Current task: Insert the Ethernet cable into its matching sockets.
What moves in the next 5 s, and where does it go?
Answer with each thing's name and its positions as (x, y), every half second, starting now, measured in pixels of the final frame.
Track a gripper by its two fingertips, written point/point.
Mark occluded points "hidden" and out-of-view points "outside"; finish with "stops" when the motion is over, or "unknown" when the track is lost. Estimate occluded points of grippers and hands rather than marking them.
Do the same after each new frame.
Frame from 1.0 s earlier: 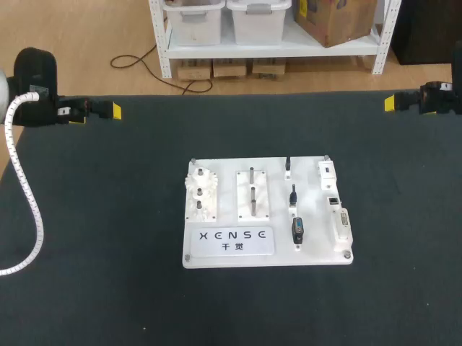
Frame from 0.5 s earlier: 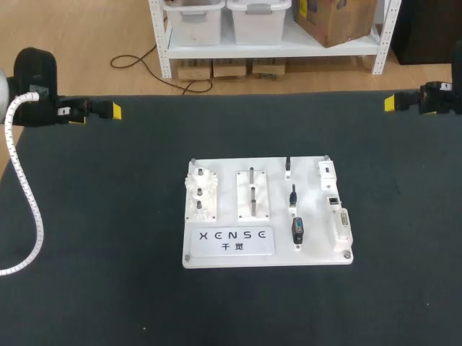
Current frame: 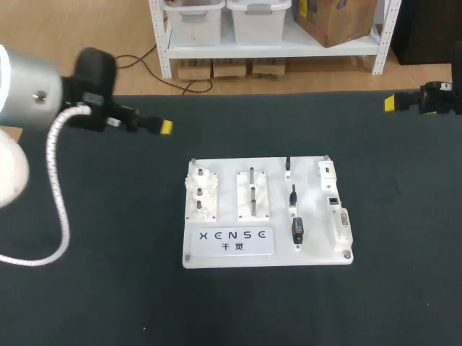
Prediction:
robot's left gripper: (134, 117)/(165, 128) (194, 134)/(215, 161) (223, 144)/(225, 180) (225, 151)/(220, 185) (215, 162)/(214, 198) stops
robot's right gripper: (388, 107)/(419, 109) (388, 107)/(419, 109) (388, 107)/(419, 109) (388, 107)/(419, 109) (388, 107)/(419, 109) (388, 107)/(419, 109) (359, 114)/(393, 118) (312, 148)/(355, 150) (288, 175)/(333, 172) (278, 195)/(321, 191) (291, 200)/(305, 198)

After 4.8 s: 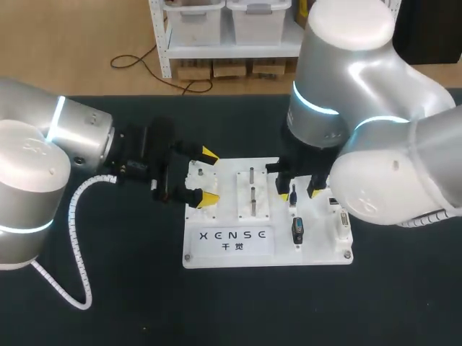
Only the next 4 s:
black Ethernet plug: (293, 197) (295, 197) (307, 193) (323, 189) (334, 188) (336, 192) stops
robot's right gripper: (287, 198)/(311, 195) (293, 199)/(299, 198) (300, 184)/(306, 183) (328, 183)/(335, 182) (331, 190)/(337, 189) (335, 193)/(341, 192) stops

